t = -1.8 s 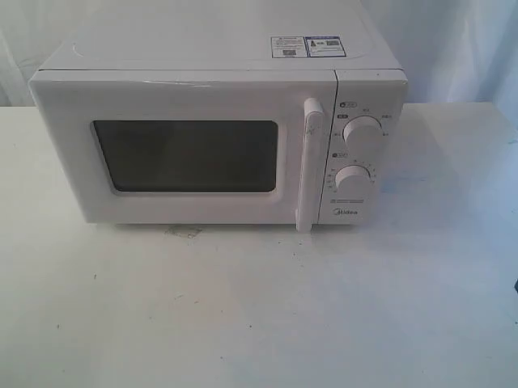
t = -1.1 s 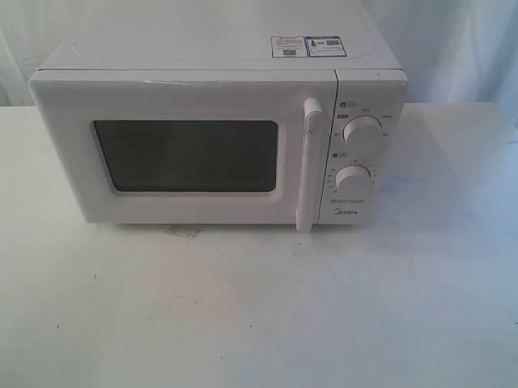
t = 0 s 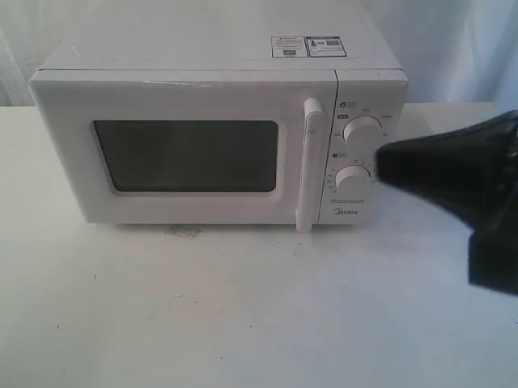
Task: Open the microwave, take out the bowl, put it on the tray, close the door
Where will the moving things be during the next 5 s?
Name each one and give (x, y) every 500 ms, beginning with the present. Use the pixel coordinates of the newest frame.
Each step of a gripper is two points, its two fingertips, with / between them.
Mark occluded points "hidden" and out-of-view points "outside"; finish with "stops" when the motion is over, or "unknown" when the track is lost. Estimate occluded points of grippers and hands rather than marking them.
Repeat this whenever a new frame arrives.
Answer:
robot's right gripper: (383, 153)/(383, 153) (265, 181)/(265, 181) (322, 149)/(322, 149) (308, 163)/(330, 131) (303, 170)/(327, 139) (298, 159)/(323, 132) (287, 158)/(310, 135) (283, 161)/(304, 136) (282, 146)/(306, 134) stops

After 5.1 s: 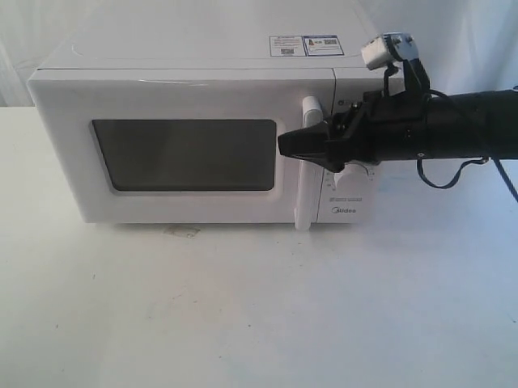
white microwave door: (188, 147) (188, 147) (188, 147) (188, 149) (186, 159) (184, 169) (179, 184) (174, 195) (166, 203) (121, 216) (75, 230)
robot's right gripper: (281, 142)/(307, 131) (287, 129)/(312, 121) (284, 128)/(306, 122) (285, 126)/(300, 123) (276, 149)/(287, 142) (272, 180)/(279, 173) (280, 230)/(293, 212) (334, 179)/(346, 174) (273, 193)/(273, 193) (195, 254)/(195, 254) (135, 305)/(135, 305)

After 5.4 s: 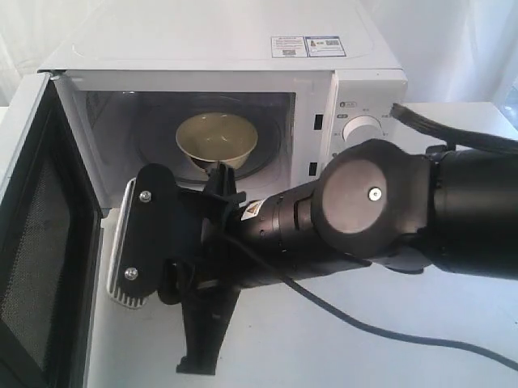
beige bowl: (217, 141) (217, 141) (217, 141) (217, 141) (217, 141) (217, 141) hidden (225, 234) (288, 247) (394, 268) (441, 247)
robot's right gripper: (146, 290)/(151, 267) (173, 214)/(178, 175) (197, 196)/(202, 165) (201, 185)/(206, 155) (204, 182)/(212, 155) (204, 181)/(212, 154) (197, 187)/(198, 182) (175, 256)/(175, 251) (290, 276)/(293, 270) (360, 307)/(365, 303) (385, 269)/(390, 265)

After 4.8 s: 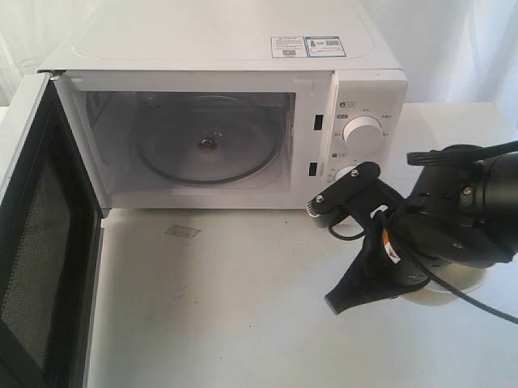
white microwave door: (39, 241) (39, 241) (39, 241) (39, 241) (39, 241) (39, 241) (39, 241) (39, 241) (39, 241) (57, 238) (96, 231)
beige bowl: (435, 266) (439, 240) (432, 244) (431, 247) stops
robot's right gripper: (368, 285)/(373, 281) (387, 254)/(391, 251) (383, 264)/(387, 261) (375, 274)/(395, 256) (364, 222)/(390, 208) (265, 249)/(267, 247) (246, 344)/(246, 344) (254, 378)/(254, 378) (247, 374)/(247, 374) (238, 368)/(238, 368) (238, 368)/(238, 368)

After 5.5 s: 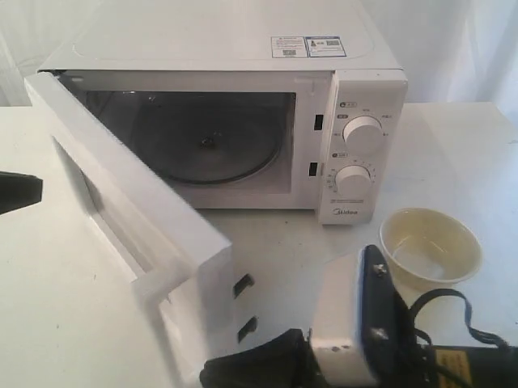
white microwave door: (138, 224) (155, 202) (172, 179) (189, 157) (189, 158) (189, 158) (189, 158) (189, 158) (189, 156) (189, 150) (189, 149)
robot's left gripper: outside (10, 170)/(13, 170) (23, 178)/(25, 178) (13, 164)/(16, 164) (15, 165)/(18, 165) (17, 168)/(19, 168) (23, 172)/(25, 172) (29, 180)/(31, 180) stops
robot's right gripper: (206, 371)/(206, 371) outside outside outside (185, 369)/(185, 369) (133, 291)/(133, 291) (228, 170)/(228, 170) (241, 153)/(241, 153) (241, 122)/(241, 122) (236, 124)/(236, 124) (242, 117)/(243, 117)

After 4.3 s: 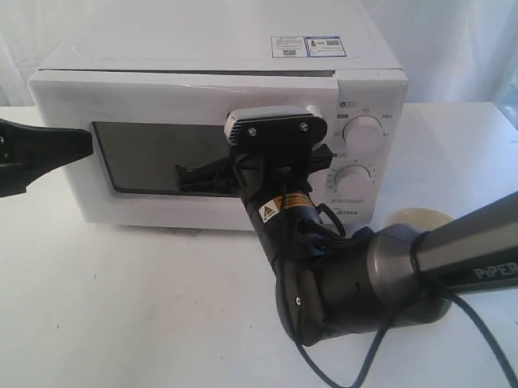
robot's right gripper: (240, 125)/(241, 125) (237, 121)/(237, 121) (256, 118)/(256, 118) (256, 148)/(256, 148) (256, 148)/(256, 148) (256, 148)/(256, 148) (309, 26)/(309, 26) (323, 45)/(323, 45) (491, 120)/(491, 120) outside outside

